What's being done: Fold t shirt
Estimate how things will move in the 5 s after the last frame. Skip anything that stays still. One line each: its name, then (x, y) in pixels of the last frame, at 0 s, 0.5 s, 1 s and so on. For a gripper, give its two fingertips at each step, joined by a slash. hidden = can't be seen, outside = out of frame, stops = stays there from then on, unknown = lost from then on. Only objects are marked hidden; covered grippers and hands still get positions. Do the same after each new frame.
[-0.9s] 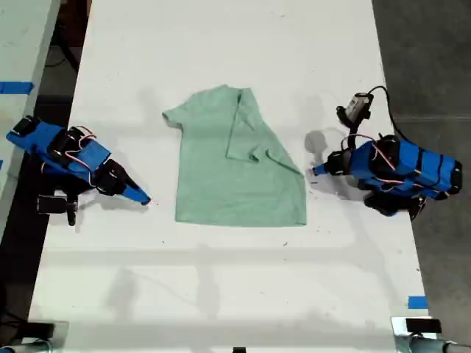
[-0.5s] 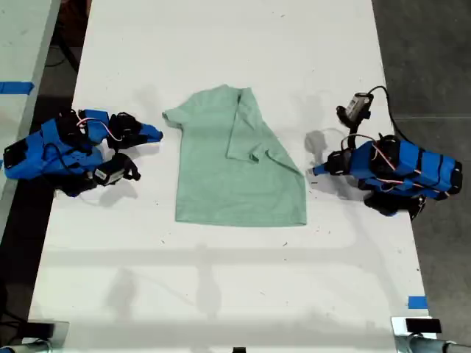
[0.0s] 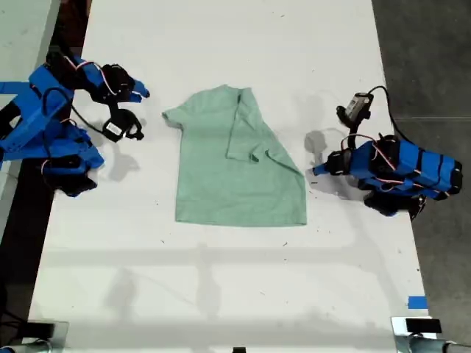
robot's left gripper: (145, 90)/(148, 88) (171, 109)/(184, 107) (169, 117)/(169, 117) (199, 104)/(200, 104) (214, 146)/(225, 148) (168, 88)/(169, 87) (164, 142)/(164, 142) (163, 136)/(163, 136) stops

